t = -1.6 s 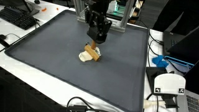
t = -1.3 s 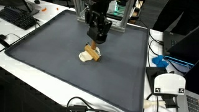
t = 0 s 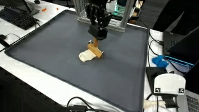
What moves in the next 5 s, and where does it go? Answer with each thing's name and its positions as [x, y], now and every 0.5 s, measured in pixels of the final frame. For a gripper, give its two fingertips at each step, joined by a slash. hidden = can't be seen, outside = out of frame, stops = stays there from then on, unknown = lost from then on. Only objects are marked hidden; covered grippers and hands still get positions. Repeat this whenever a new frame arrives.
wooden dough roller: [96, 47] [99, 46] [100, 45] [102, 34] [104, 22] [107, 10] [110, 4] [111, 3] [112, 3] [114, 3] [114, 4]
black robot gripper: [92, 32]/[101, 37] [96, 31]/[105, 36] [96, 31]/[106, 36] outside outside outside outside outside outside outside outside

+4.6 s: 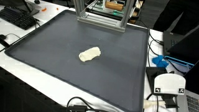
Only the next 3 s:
black robot gripper: outside outside outside outside [108, 2]/[121, 4] [108, 2]/[121, 4] [108, 7]/[121, 4]

